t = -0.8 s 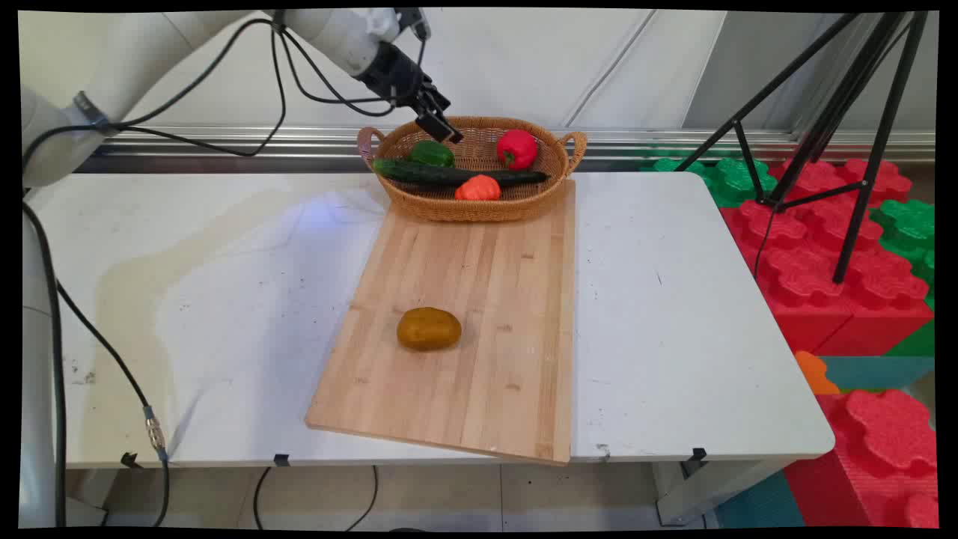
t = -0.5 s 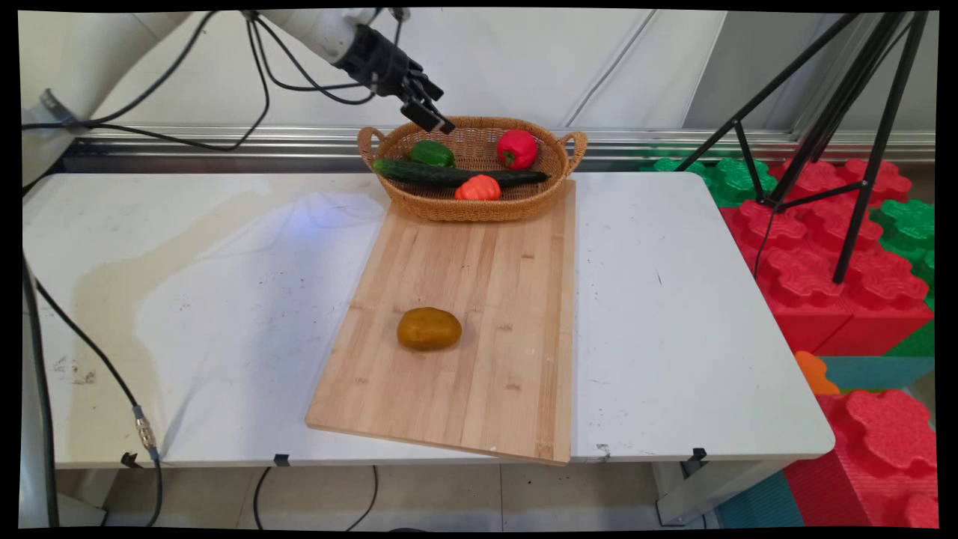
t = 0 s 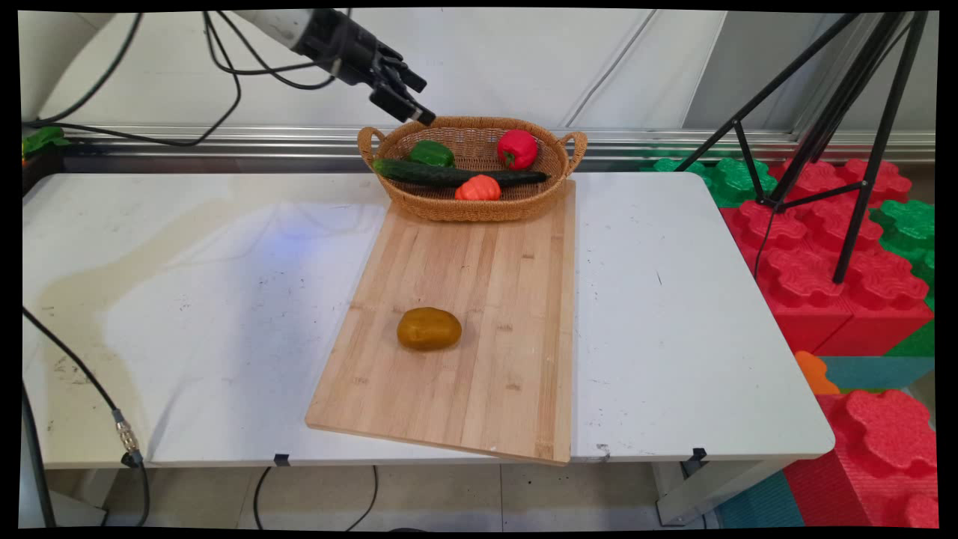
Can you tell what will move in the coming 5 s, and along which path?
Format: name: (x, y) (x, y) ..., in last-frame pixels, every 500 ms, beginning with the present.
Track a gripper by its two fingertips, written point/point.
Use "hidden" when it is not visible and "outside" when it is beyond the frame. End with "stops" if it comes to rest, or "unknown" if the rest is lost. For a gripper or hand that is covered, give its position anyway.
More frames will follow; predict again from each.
brown potato: (430, 329) (430, 329) (430, 329) (430, 329) (430, 329) (430, 329) (430, 329) (430, 329) (433, 323) (438, 312) (435, 299)
black robot gripper: (433, 121)/(424, 87) (407, 124)/(404, 91) (391, 138)/(394, 103) (377, 201)/(391, 155) (368, 268)/(389, 216) (380, 309)/(403, 256) (401, 336)/(421, 284) (419, 346)/(435, 295) (433, 344)/(441, 299) (442, 336)/(442, 297) (439, 323)/(439, 283)

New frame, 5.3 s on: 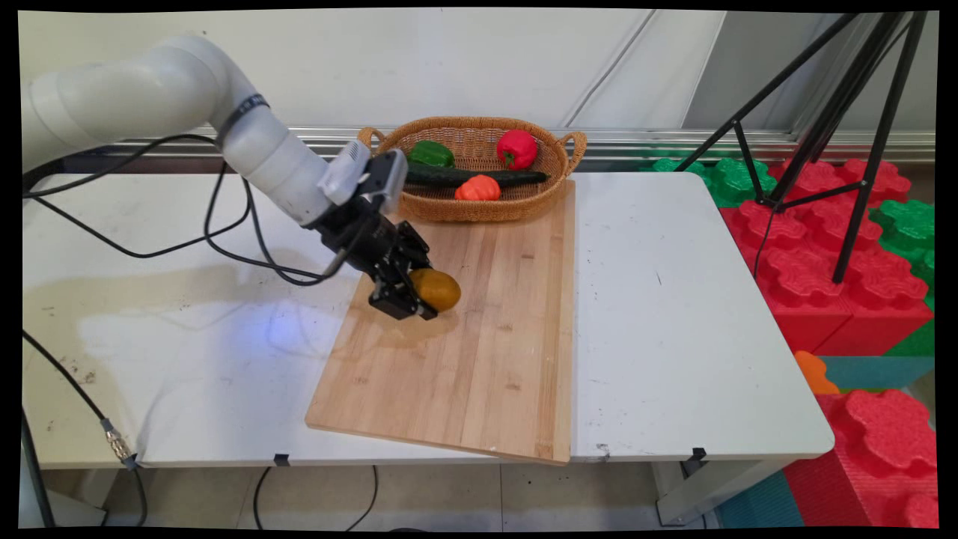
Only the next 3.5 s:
brown potato: (431, 289) (411, 262) (398, 220) (402, 153) (415, 109) (431, 121) (446, 132) (457, 139)
black robot gripper: (434, 314)/(434, 273) (414, 289)/(413, 246) (402, 249)/(399, 205) (409, 181)/(400, 139) (427, 136)/(408, 96) (443, 143)/(426, 108) (458, 150)/(444, 119) (469, 154)/(457, 127)

